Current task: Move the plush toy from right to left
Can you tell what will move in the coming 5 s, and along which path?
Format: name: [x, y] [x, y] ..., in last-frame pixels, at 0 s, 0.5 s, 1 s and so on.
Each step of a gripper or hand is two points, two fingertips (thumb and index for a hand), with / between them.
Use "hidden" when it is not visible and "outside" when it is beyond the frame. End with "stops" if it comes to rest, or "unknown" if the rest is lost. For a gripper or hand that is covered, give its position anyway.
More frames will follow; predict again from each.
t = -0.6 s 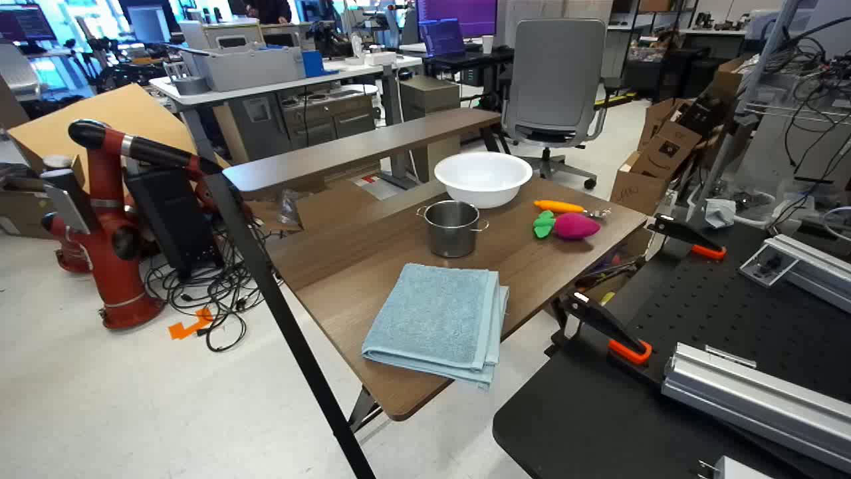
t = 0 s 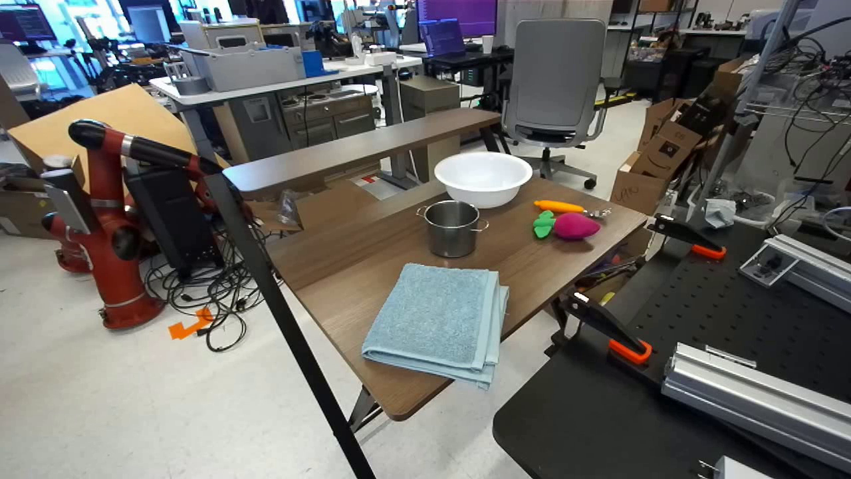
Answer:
pink plush radish with green leaves: [568, 226] [568, 226] [568, 226] [568, 226] [568, 226] [568, 226] [568, 226] [568, 225] [568, 221] [575, 192] [545, 155]
gripper: outside outside outside [713, 45]/[694, 51] [656, 124]/[632, 137] [610, 175]/[584, 190] [590, 205]/[565, 221] [582, 222]/[564, 235] [574, 225]/[568, 229] [586, 203]/[582, 207] [569, 132]/[563, 135]

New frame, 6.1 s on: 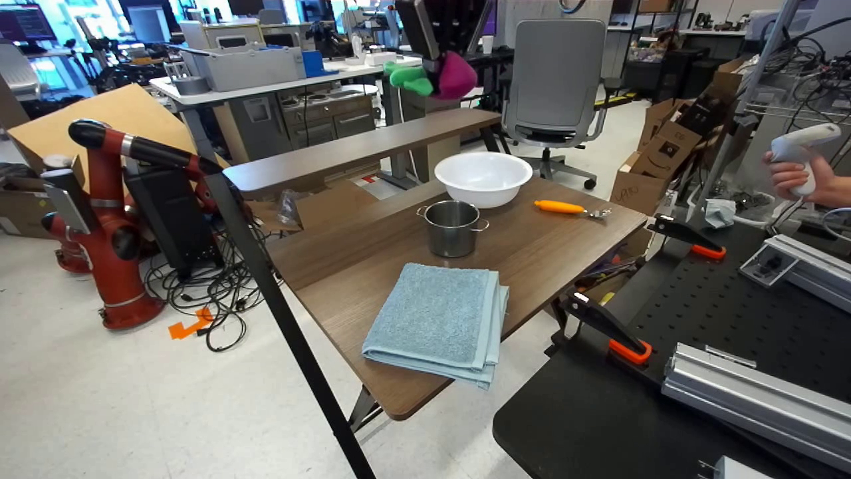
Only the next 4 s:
pink plush radish with green leaves: [437, 77] [406, 122] [375, 168] [365, 197] [373, 222] [375, 238] stops
human hand: [800, 148]/[769, 157] outside outside outside outside outside outside outside [815, 194]/[793, 205]
gripper: [446, 89]/[437, 92] [408, 130]/[399, 133] [386, 174]/[378, 178] [377, 202]/[368, 206] [384, 225]/[375, 229] [385, 240]/[377, 244] [396, 227]/[368, 243] [386, 198]/[343, 219] [374, 170]/[329, 190]

